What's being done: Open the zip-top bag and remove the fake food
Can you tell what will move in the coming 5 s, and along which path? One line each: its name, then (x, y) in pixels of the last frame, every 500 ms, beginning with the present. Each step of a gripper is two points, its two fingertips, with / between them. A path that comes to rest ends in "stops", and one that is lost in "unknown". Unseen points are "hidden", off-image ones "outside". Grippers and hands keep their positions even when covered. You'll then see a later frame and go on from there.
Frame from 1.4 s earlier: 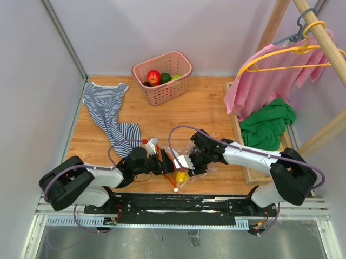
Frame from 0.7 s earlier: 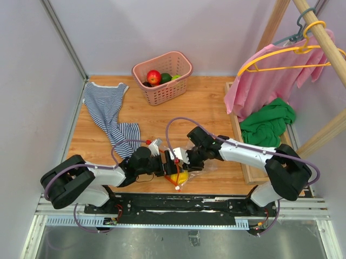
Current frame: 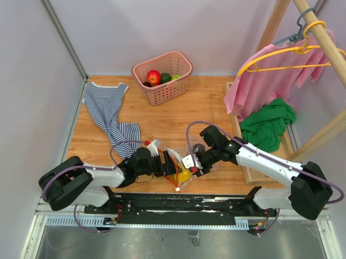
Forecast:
yellow fake pear: (183, 174) (180, 173) (177, 172) (173, 171) (170, 169) (166, 170) (164, 167) (164, 154) (159, 109) (168, 57) (161, 49)
robot's left gripper: (173, 172)/(182, 170) (174, 173)/(183, 170) (173, 173)/(183, 171) (175, 171)/(184, 168) (170, 170)/(178, 168) (165, 172)/(172, 170) (162, 169)/(170, 168) (163, 156)/(171, 157) (158, 113)/(167, 115) (166, 59)/(177, 63) (156, 50)/(168, 52)
robot's right gripper: (192, 174)/(188, 166) (188, 176)/(185, 168) (186, 171)/(186, 168) (185, 170)/(185, 169) (186, 168)/(185, 164) (189, 168)/(188, 161) (192, 171)/(188, 159) (198, 169)/(193, 156) (206, 160)/(202, 147) (211, 157)/(208, 145) (213, 157)/(210, 146)

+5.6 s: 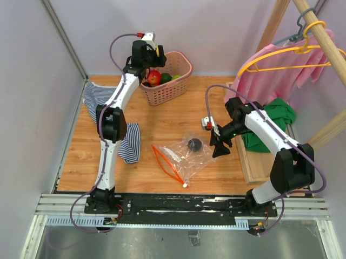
yellow fake pear: (158, 53) (174, 72) (176, 78) stops
dark fake mangosteen with green top: (195, 145) (195, 145) (195, 145) (195, 145) (195, 145) (195, 145) (195, 145) (195, 145) (195, 145) (193, 148) (187, 151)
robot's left gripper: (153, 57)/(165, 58) (150, 59)/(166, 59) (151, 62)/(166, 62) (149, 56)/(165, 58) (152, 53)/(168, 55) (157, 51)/(172, 56) (153, 71)/(166, 75) (151, 124)/(158, 125) (159, 163)/(160, 163) (167, 163)/(168, 162) (175, 154)/(182, 151)
robot's right gripper: (213, 156)/(210, 146) (213, 157)/(210, 146) (213, 157)/(210, 146) (213, 157)/(210, 146) (213, 157)/(210, 146) (211, 154)/(209, 142) (209, 151)/(208, 137) (206, 156)/(204, 137) (201, 147)/(195, 130) (199, 152)/(194, 142) (195, 153)/(194, 151)

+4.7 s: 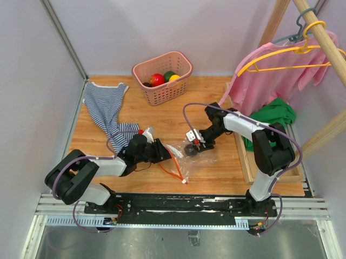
clear zip-top bag with orange zipper: (187, 159) (188, 159) (188, 159) (187, 159) (184, 162) (183, 167) (181, 169) (179, 170) (180, 170) stops
dark fake mangosteen with green top: (191, 150) (184, 152) (180, 154) (178, 154) (174, 158) (173, 163) (173, 165) (173, 166) (173, 165) (175, 165) (176, 165)
robot's left gripper: (171, 157)/(174, 155) (177, 156)/(185, 153) (179, 159)/(188, 155) (177, 158)/(184, 155) (171, 163)/(178, 161) (172, 167)/(180, 166) (173, 169)/(181, 168) (170, 170)/(177, 169) (170, 170)/(175, 169) (171, 170)/(177, 169) (174, 169)/(181, 167)
robot's right gripper: (199, 152)/(195, 145) (192, 155)/(192, 154) (189, 156)/(188, 155) (188, 155)/(188, 155) (189, 155)/(187, 151) (188, 166)/(180, 150) (181, 163)/(180, 162) stops

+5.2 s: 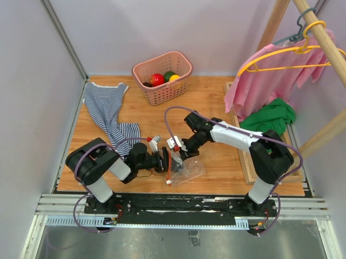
clear zip-top bag with orange zipper: (182, 168) (180, 169) (177, 172) (176, 173) (176, 172) (177, 171) (176, 170) (175, 168) (180, 159) (185, 151) (188, 148)
dark fake mangosteen with green top: (176, 165) (172, 168) (172, 169) (170, 170) (168, 170) (168, 169) (163, 168) (163, 169) (160, 161) (158, 152) (154, 116)
robot's left gripper: (176, 168)/(182, 166) (173, 168)/(178, 168) (173, 170)/(179, 172) (174, 170)/(180, 172) (169, 169)/(177, 173) (168, 169)/(177, 172) (166, 168)/(173, 170) (162, 167)/(168, 168) (162, 171)/(169, 172) (157, 153)/(164, 155) (149, 101)/(156, 100)
robot's right gripper: (181, 160)/(180, 160) (183, 162)/(179, 155) (184, 173)/(175, 159) (178, 168)/(177, 166) (177, 165)/(177, 165) (177, 165)/(177, 165) (178, 163)/(178, 163) (178, 159)/(178, 158) (184, 149)/(184, 149) (194, 144)/(194, 143) (198, 150)/(195, 137)

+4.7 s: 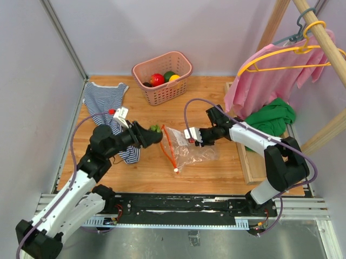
dark fake mangosteen with green top: (155, 134) (153, 101) (152, 68) hidden hidden hidden hidden hidden hidden hidden hidden
robot's left gripper: (154, 132)/(161, 133) (146, 78)/(154, 76) (146, 65)/(156, 61) (142, 69)/(158, 62) (133, 70)/(152, 72) (121, 80)/(137, 91) (115, 91)/(133, 99) (113, 96)/(131, 103) (115, 98)/(133, 104) stops
robot's right gripper: (197, 145)/(196, 142) (197, 145)/(194, 127) (202, 150)/(198, 129) (207, 153)/(204, 131) (216, 144)/(217, 119) (229, 119)/(243, 92) (225, 106)/(242, 82) (226, 107)/(244, 83) (227, 107)/(245, 84) stops

